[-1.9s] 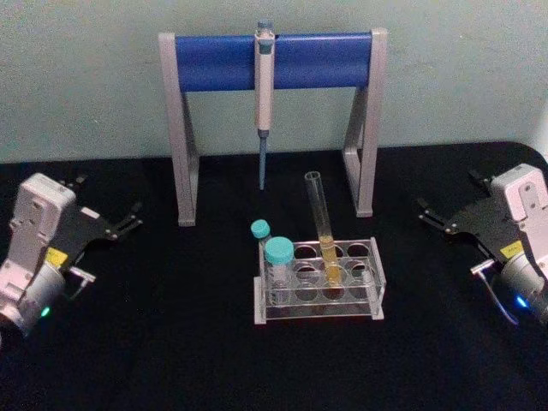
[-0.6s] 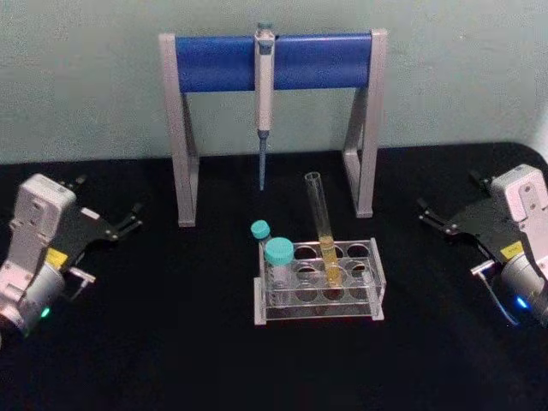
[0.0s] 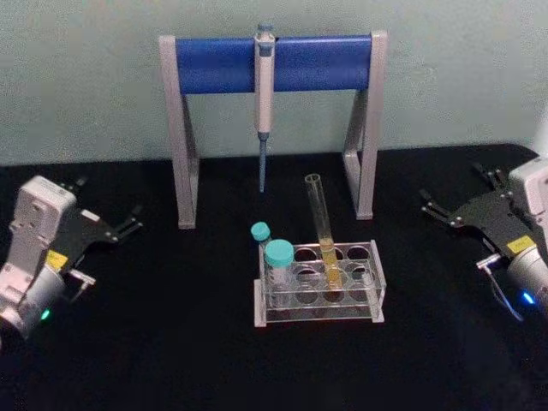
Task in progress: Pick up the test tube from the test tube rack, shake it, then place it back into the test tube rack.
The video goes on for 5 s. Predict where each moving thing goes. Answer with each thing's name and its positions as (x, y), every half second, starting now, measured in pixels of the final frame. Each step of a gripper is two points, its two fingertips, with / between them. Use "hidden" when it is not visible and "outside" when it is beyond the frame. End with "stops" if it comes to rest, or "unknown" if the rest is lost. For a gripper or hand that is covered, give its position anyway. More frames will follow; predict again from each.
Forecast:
glass test tube with yellow liquid: (324, 231) (324, 231) (324, 231) (324, 231) (324, 231) (324, 231) (324, 231) (324, 231) (325, 230) (326, 229) (336, 199)
robot's right gripper: (414, 194)/(463, 167) (383, 191)/(428, 157) (330, 220)/(367, 180) (306, 223)/(342, 185) (296, 222)/(330, 185) (294, 224)/(327, 188) (294, 223)/(327, 188) (295, 220)/(324, 190) (304, 212)/(317, 198) (307, 209)/(315, 201) (312, 200)/(320, 192)

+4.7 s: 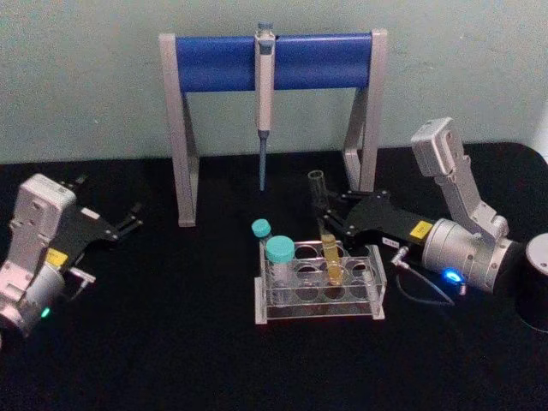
glass test tube with yellow liquid: (326, 229) (343, 179) (360, 129) (358, 129) (356, 143) (363, 166) (374, 130) (371, 115) (372, 121) (372, 126) (378, 130)
robot's right gripper: (307, 209)/(315, 201) (320, 178)/(328, 170) (351, 107)/(361, 99) (351, 108)/(361, 100) (341, 111)/(351, 103) (349, 153)/(356, 143) (367, 105)/(378, 96) (347, 105)/(356, 99) (361, 147)/(369, 137) (355, 113)/(366, 102) (332, 120)/(341, 112)

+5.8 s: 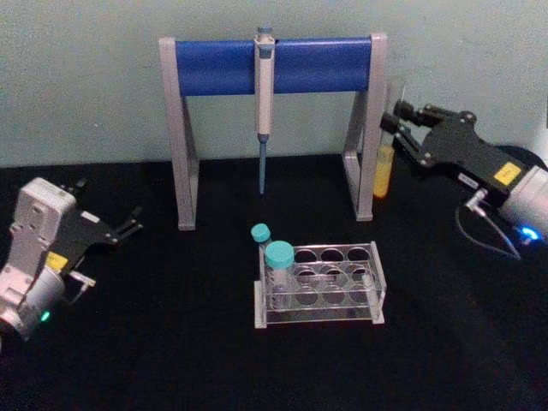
glass test tube with yellow liquid: (388, 137) (359, 115) (351, 158) (354, 156) (349, 168) (343, 184) (337, 196) (334, 208) (332, 220) (331, 228) (330, 235)
robot's right gripper: (374, 118)/(384, 108) (353, 90)/(363, 83) (341, 133)/(349, 124) (345, 137)/(353, 128) (341, 147)/(349, 137) (333, 167)/(340, 157) (326, 179)/(333, 170) (321, 192)/(328, 182) (318, 202)/(325, 193) (316, 212)/(323, 202) (315, 216)/(321, 206)

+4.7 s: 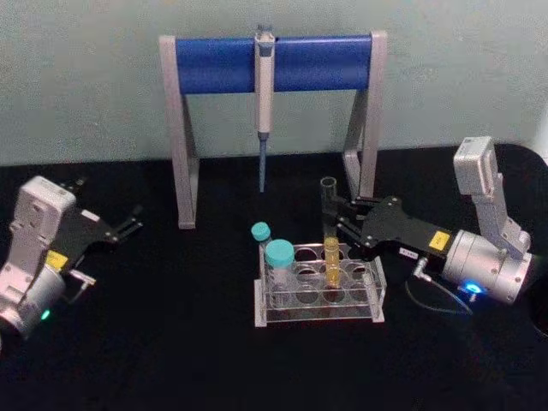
robot's right gripper: (316, 213)/(322, 204) (315, 215)/(321, 206) (315, 215)/(321, 206) (308, 222)/(325, 198) (303, 231)/(331, 192) (331, 177)/(367, 141) (383, 169)/(435, 147) (383, 204)/(431, 182) stops

